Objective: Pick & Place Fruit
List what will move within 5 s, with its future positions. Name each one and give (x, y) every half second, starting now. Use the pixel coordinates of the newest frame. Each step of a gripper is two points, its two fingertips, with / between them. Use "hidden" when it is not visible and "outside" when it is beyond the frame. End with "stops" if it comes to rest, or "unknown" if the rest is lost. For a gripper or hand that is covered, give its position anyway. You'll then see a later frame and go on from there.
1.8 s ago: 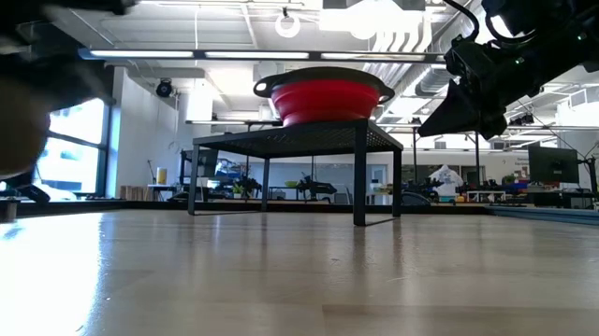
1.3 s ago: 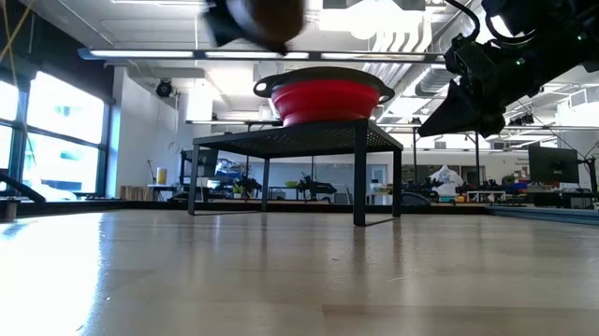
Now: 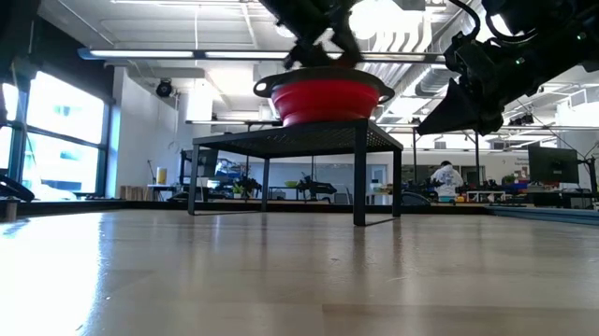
robot's left gripper: (341, 76)/(359, 65) (350, 88)/(369, 78) (349, 88)/(368, 78) (352, 83)/(371, 73) (357, 76)/(376, 65) (354, 98)/(375, 88) (352, 99)/(378, 89) (353, 100)/(380, 88) (347, 93)/(371, 84) (339, 75)/(362, 65) (318, 80)/(343, 75)

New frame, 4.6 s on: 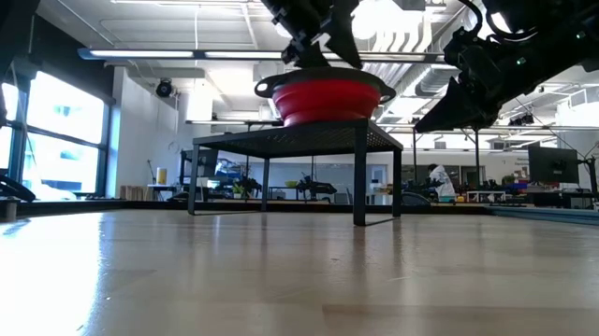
robot's left gripper: (336, 76)/(359, 67) (321, 72)/(344, 65) (295, 41)/(312, 24) (288, 25)/outside (288, 26)/outside (288, 26)/outside (289, 26)/outside (288, 27)/outside (288, 28)/outside (290, 25)/outside (297, 13)/outside

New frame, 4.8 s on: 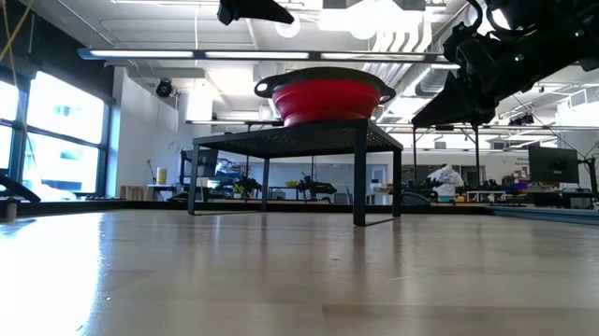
robot's left gripper: (293, 20)/outside (300, 6)/outside (303, 8)/(304, 6) (304, 30)/(318, 7) (293, 45)/(308, 20) (293, 44)/(308, 19) (263, 50)/(275, 27) (125, 58)/(135, 25) outside outside outside

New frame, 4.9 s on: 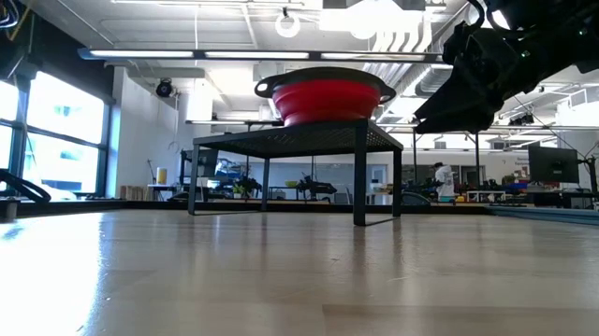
robot's left gripper: outside outside outside outside outside outside outside (74, 37)/outside outside outside outside
robot's right gripper: (414, 116)/(415, 130) (414, 116)/(415, 130) (414, 116)/(415, 130) (414, 115)/(415, 130) (414, 115)/(415, 130) (414, 115)/(415, 130) (414, 115)/(415, 130) (414, 116)/(415, 130) (410, 95)/(406, 110) outside outside

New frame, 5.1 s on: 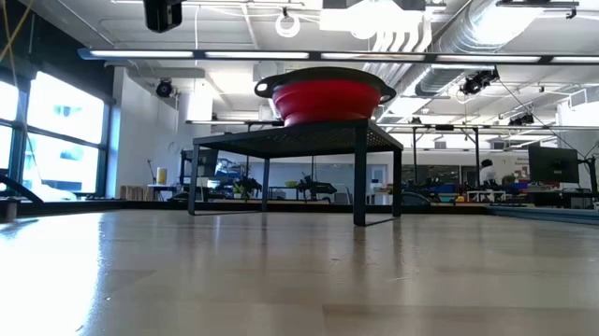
robot's right gripper: outside outside outside outside outside outside outside outside outside (301, 25)/(307, 33) (301, 50)/(305, 58)

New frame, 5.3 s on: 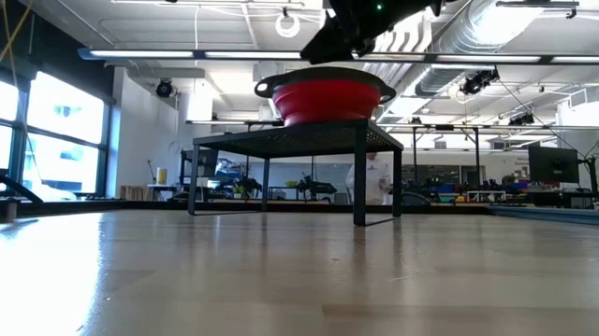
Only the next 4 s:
robot's right gripper: (302, 54)/(310, 60) outside/(314, 7) outside outside outside outside stops

